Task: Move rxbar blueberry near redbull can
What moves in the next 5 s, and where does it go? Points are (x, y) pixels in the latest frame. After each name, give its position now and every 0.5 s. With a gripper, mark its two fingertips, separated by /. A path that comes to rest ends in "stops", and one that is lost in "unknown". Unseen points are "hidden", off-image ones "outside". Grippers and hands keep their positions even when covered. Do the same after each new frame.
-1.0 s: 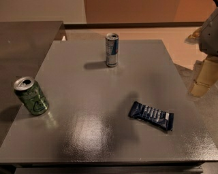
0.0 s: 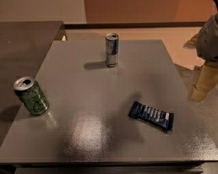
blue RXBAR snack bar: (151, 116) (151, 116) (151, 116) (151, 116) (151, 116) (151, 116) (151, 116) (150, 112) (149, 106) (145, 89) (142, 77)
robot gripper: (193, 101)/(186, 46) (188, 114)/(183, 59) (182, 126)/(179, 71) (176, 135)/(172, 80) (170, 140)/(166, 86) (164, 139)/(161, 91) (158, 132)/(157, 100) (156, 122)/(155, 100) (155, 113)/(154, 97) (151, 96)/(151, 81) (147, 83)/(148, 69)

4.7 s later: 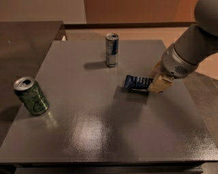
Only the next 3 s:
blue RXBAR snack bar: (144, 84) (141, 74) (139, 68) (137, 66) (134, 68) (133, 69) (132, 71)
robot gripper: (149, 90)/(150, 75) (146, 79)/(147, 66) (144, 74)/(144, 62) (142, 72)/(142, 60) (139, 72)/(140, 61) (139, 79)/(141, 56) (139, 85)/(142, 51)

